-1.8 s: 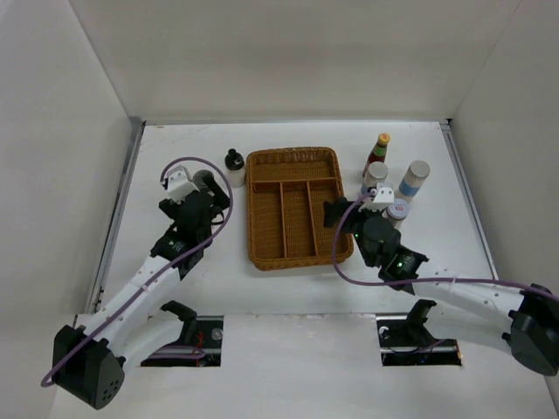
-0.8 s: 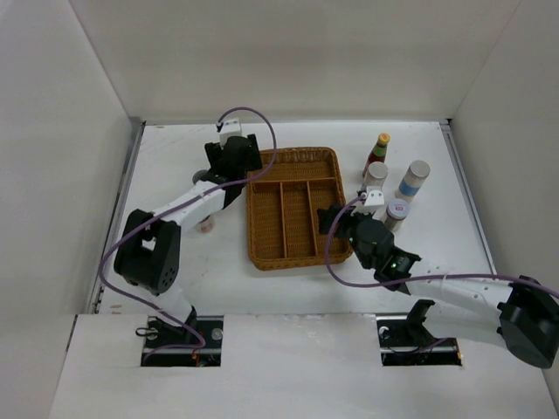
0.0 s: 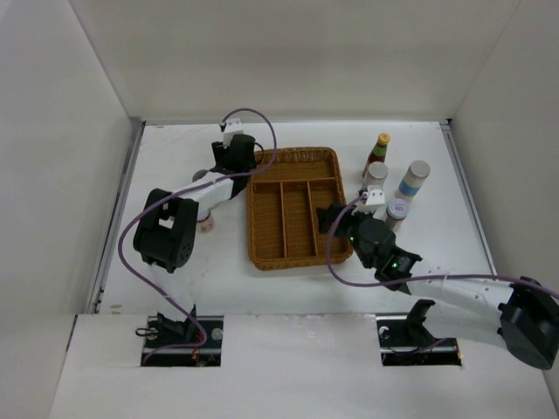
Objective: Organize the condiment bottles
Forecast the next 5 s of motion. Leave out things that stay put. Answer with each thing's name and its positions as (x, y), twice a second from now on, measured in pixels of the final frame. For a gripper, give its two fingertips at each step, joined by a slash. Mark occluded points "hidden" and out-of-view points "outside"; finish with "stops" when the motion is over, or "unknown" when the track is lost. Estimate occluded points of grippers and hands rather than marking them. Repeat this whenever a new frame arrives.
silver-lidded shaker with blue label: (374, 180) (374, 180) (374, 180) (374, 180) (373, 178) (328, 159) (299, 157) (295, 161) stops
robot's left gripper: (226, 161)/(242, 158) (249, 141)/(267, 138) (254, 157)/(279, 156) (254, 151)/(287, 148) (241, 189)/(272, 186) (234, 194)/(263, 188) (231, 196)/(259, 189) (232, 197)/(260, 190) (234, 199)/(262, 192) (236, 197)/(263, 191) (235, 194)/(263, 188)
robot's right gripper: (318, 207)/(344, 205) (322, 205)/(348, 204) (347, 182)/(375, 188) (368, 158)/(396, 168) (369, 166)/(388, 171) (326, 133)/(348, 135) (286, 151)/(305, 149) (318, 113)/(349, 117) (369, 140)/(394, 146) (365, 139)/(379, 140) (320, 132)/(334, 132)

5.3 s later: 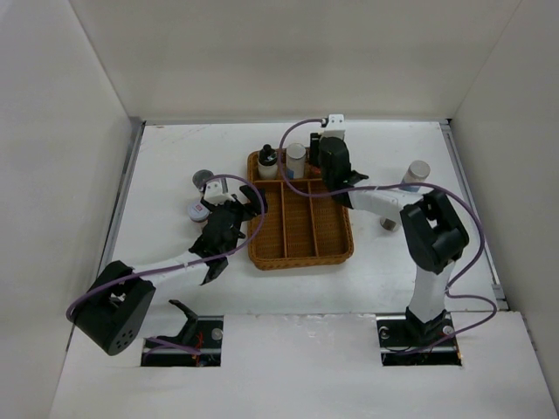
dark-topped salt grinder: (206, 188) hidden hidden hidden hidden (255, 183) hidden (269, 196) stops
robot's left gripper: (235, 194)/(262, 188) (234, 195)/(262, 188) (204, 167)/(231, 154) (188, 184)/(215, 172) (195, 167)/(215, 159) (252, 176)/(273, 175) (254, 183)/(284, 183) (189, 197)/(220, 184) (191, 216)/(209, 209) (220, 203)/(241, 199) (257, 216)/(277, 219)
robot's right gripper: (315, 145)/(328, 145) (311, 143)/(337, 144) (328, 146)/(355, 150) (313, 190)/(340, 190) (312, 191)/(339, 191) (316, 192)/(343, 192) (316, 192)/(343, 192) (316, 191)/(343, 192) (316, 191)/(343, 192) (317, 191)/(343, 192) (337, 182)/(364, 187)

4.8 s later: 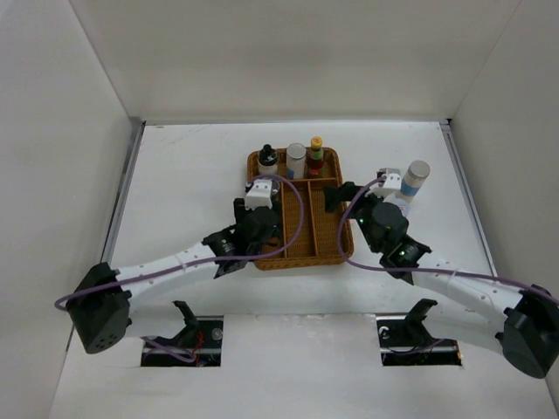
white-lidded dark jar: (394, 215) hidden hidden hidden (338, 183) (296, 194) (295, 199) stops
silver-lidded shaker with blue band: (412, 181) (412, 181) (412, 181) (412, 181) (412, 181) (412, 181) (412, 181) (412, 181) (408, 181) (331, 170) (324, 189)
robot's left gripper: (253, 213)/(273, 215) (252, 214)/(283, 217) (241, 203)/(272, 201) (224, 205)/(254, 199) (208, 209)/(235, 197) (208, 210)/(236, 198) (209, 210)/(236, 198) (215, 211)/(243, 201) (218, 212)/(246, 203) (205, 211)/(232, 198) (203, 215)/(230, 201)
robot's right gripper: (325, 186)/(352, 188) (377, 195)/(405, 207) (390, 198)/(417, 211) (391, 196)/(410, 205) (308, 171)/(330, 172) (287, 183)/(306, 182) (295, 164)/(323, 165) (416, 156)/(444, 172) (409, 166)/(428, 175) (334, 155)/(355, 156) (310, 179)/(335, 177)

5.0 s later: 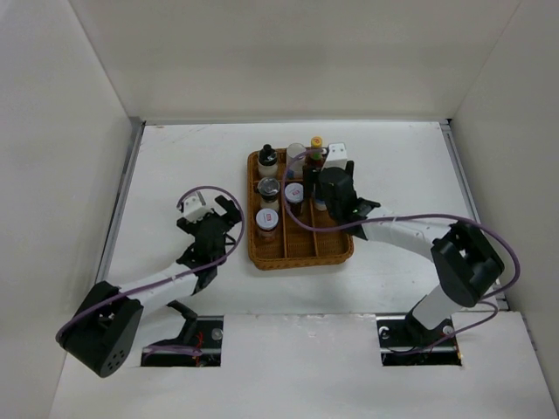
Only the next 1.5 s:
robot's right gripper: (308, 179)/(335, 176) (357, 172)/(385, 181) (381, 195)/(399, 213) (380, 191)/(397, 209)

